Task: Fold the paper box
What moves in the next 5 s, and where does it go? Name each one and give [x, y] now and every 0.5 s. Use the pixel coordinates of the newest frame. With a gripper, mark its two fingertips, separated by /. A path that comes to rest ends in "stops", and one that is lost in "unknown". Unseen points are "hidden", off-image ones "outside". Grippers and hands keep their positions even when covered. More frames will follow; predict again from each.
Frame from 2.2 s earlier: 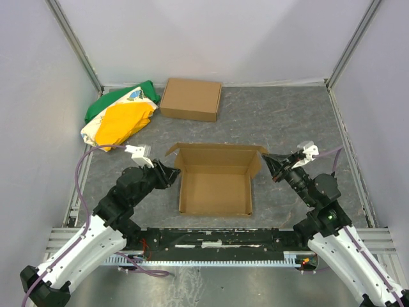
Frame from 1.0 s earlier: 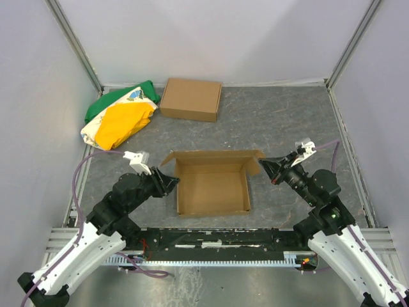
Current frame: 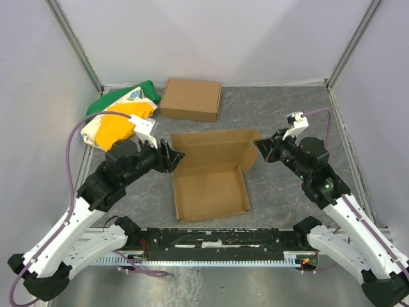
brown cardboard box with hinged lid: [212, 173] [211, 170] [213, 165] [213, 161] [209, 162] [209, 164] [208, 165] [214, 166] [226, 165] [235, 170] [239, 183]
robot's left gripper: [173, 149]/[184, 153] [179, 143]/[189, 149] [168, 128]/[181, 136] [174, 117]/[192, 127] [187, 103]/[205, 124] [193, 118]/[205, 142] [193, 114]/[205, 137] [200, 120]/[203, 127] [203, 126]/[203, 126] [214, 132]/[214, 132] [218, 140]/[218, 140]
robot's right gripper: [254, 141]/[255, 141] [254, 143]/[254, 143] [259, 136]/[259, 136] [254, 124]/[254, 124] [245, 127]/[246, 127] [247, 131]/[247, 131] [247, 135]/[248, 135] [249, 138]/[249, 138] [246, 143]/[265, 126] [252, 157]/[273, 150] [253, 157]/[263, 154]

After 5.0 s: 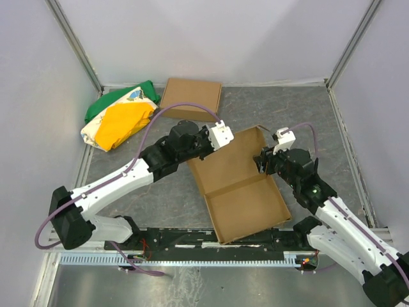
brown cardboard box with hinged lid: [239, 183] [236, 181] [235, 176] [236, 177] [234, 170] [235, 167] [236, 168] [238, 166] [244, 162] [250, 159] [254, 158]
robot's left gripper: [218, 140]/[218, 140] [221, 137]/[221, 137] [223, 138]/[223, 138] [224, 137]/[224, 137] [224, 131]/[224, 132] [231, 135]/[231, 135] [232, 135]/[232, 135] [233, 134]/[233, 134] [236, 124]/[236, 124] [240, 119]/[240, 119] [241, 119]/[241, 119]
robot's right gripper: [253, 156]/[265, 153] [251, 158]/[255, 157] [242, 158]/[252, 155] [247, 156]/[267, 149] [264, 176]/[274, 175] [258, 191]/[265, 192] [248, 186]/[254, 184] [239, 182]/[245, 177] [231, 163]/[239, 158] [219, 166]/[229, 159] [215, 168]/[224, 161]

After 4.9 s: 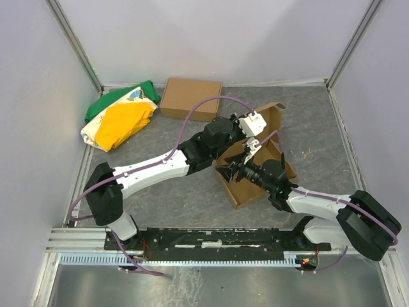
brown cardboard box with hinged lid: [254, 158] [255, 160] [255, 164] [253, 166] [238, 156] [232, 159] [232, 162] [232, 163] [231, 161] [230, 158] [229, 154]
robot's left gripper: [240, 119]/[240, 119] [243, 121]/[243, 121] [250, 136]/[250, 136] [257, 148]/[257, 148] [246, 164]/[246, 164] [237, 155]/[237, 155] [233, 152]/[233, 152] [231, 148]/[231, 148] [228, 140]/[228, 140] [224, 132]/[224, 132] [223, 127]/[223, 127]
robot's right gripper: [215, 168]/[225, 159] [215, 166]/[225, 160] [221, 162]/[230, 158] [233, 179]/[241, 173] [266, 180]/[275, 178] [283, 170]/[294, 172] [277, 148]/[293, 152] [279, 117]/[295, 121] [274, 117]/[285, 121] [260, 122]/[269, 125] [256, 122]/[264, 124]

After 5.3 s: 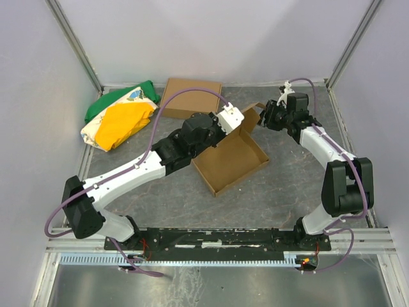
brown cardboard box with hinged lid: [229, 152] [228, 150] [223, 154] [223, 159] [219, 161] [219, 161] [219, 161] [220, 158] [217, 152] [211, 147] [210, 146]
robot's left gripper: [223, 124]/[223, 124] [225, 124]/[225, 124] [225, 136]/[225, 136] [228, 161]/[229, 162] [221, 175]/[229, 186] [179, 170]/[185, 170] [175, 177]/[182, 176] [178, 155]/[185, 155] [182, 138]/[189, 137] [161, 130]/[182, 129] [156, 136]/[175, 134]
robot's right gripper: [255, 120]/[263, 123] [248, 121]/[256, 123] [259, 128]/[268, 130] [270, 135]/[280, 138] [267, 138]/[277, 140] [260, 132]/[269, 134] [252, 143]/[259, 145] [250, 152]/[256, 153] [250, 152]/[257, 153] [247, 146]/[262, 149] [244, 154]/[256, 157]

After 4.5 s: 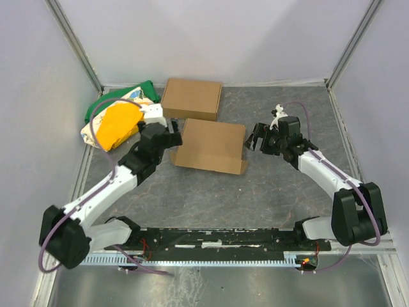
robot's left gripper: [157, 132]/[178, 130] [155, 136]/[174, 133] [154, 134]/[174, 130] [152, 134]/[172, 130] [150, 138]/[170, 133] [163, 144]/[183, 143] [169, 141]/[188, 143] [172, 146]/[191, 149] [175, 148]/[193, 154] [173, 150]/[191, 156] [175, 154]/[193, 160]
robot's right gripper: [244, 144]/[261, 148] [243, 156]/[252, 157] [231, 193]/[231, 193] [236, 180]/[236, 180] [260, 158]/[260, 158] [244, 149]/[266, 150] [236, 158]/[256, 157] [235, 161]/[255, 160] [235, 161]/[255, 159] [238, 160]/[258, 158] [235, 159]/[254, 158]

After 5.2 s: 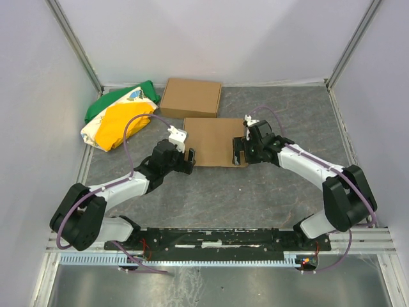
brown cardboard box with hinged lid: [213, 143] [213, 143] [214, 142] [215, 142] [215, 142] [215, 143] [215, 143] [216, 144] [218, 144] [220, 146] [222, 148]
robot's left gripper: [177, 155]/[194, 161] [180, 156]/[196, 163] [181, 156]/[197, 163] [182, 155]/[197, 162] [180, 153]/[197, 160] [175, 153]/[193, 160] [173, 154]/[192, 160] [179, 158]/[196, 164] [184, 158]/[198, 163] [186, 164]/[196, 167] [189, 165]/[195, 167]
robot's right gripper: [234, 161]/[253, 159] [231, 165]/[250, 163] [228, 169]/[247, 165] [229, 167]/[248, 163] [230, 168]/[249, 164] [233, 166]/[254, 161] [231, 164]/[251, 160] [229, 164]/[248, 160] [230, 167]/[248, 163] [233, 167]/[251, 163] [237, 168]/[255, 165]

